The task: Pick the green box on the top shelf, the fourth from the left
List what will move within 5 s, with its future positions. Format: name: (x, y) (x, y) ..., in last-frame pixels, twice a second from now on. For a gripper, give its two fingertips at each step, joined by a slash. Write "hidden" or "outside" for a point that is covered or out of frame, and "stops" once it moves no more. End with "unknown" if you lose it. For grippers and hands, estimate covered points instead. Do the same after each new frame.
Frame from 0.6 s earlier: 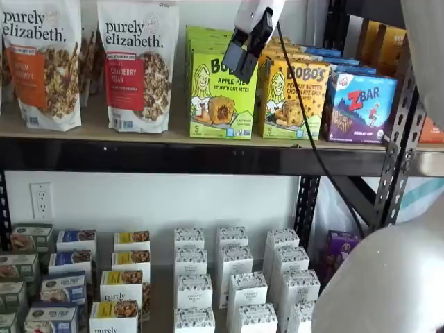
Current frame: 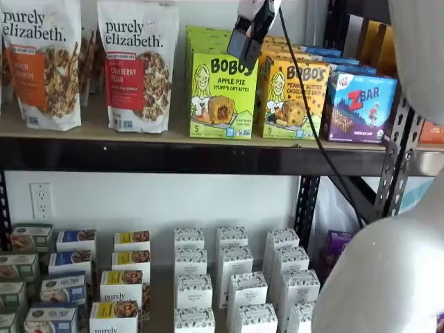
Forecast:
robot gripper: (247, 67)/(234, 55) (243, 64)/(232, 49) (240, 60)/(231, 44) (239, 60)/(231, 44) (244, 68)/(236, 50) (244, 75)/(237, 55) (242, 81)/(237, 61) (240, 86)/(236, 66) (238, 88)/(236, 70) stops

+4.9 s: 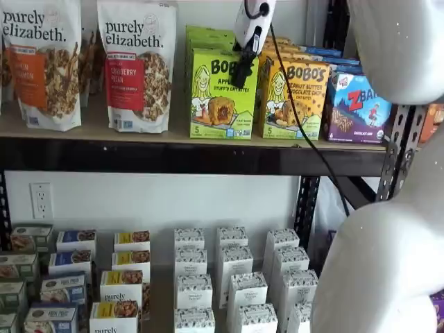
green Bobo's apple pie box: (223, 94) (223, 93) (223, 92) (223, 91) (225, 88) (227, 86) (231, 85) (235, 85) (240, 86) (251, 96) (262, 111)
robot gripper: (237, 86)/(236, 71) (237, 85)/(236, 71) (237, 85)/(236, 70) (237, 84)/(236, 69) (239, 80)/(238, 66) (242, 77)/(241, 63) (246, 75)/(244, 61) (251, 75)/(249, 61) (257, 77)/(255, 62) (269, 88)/(266, 72) (280, 102)/(277, 85)

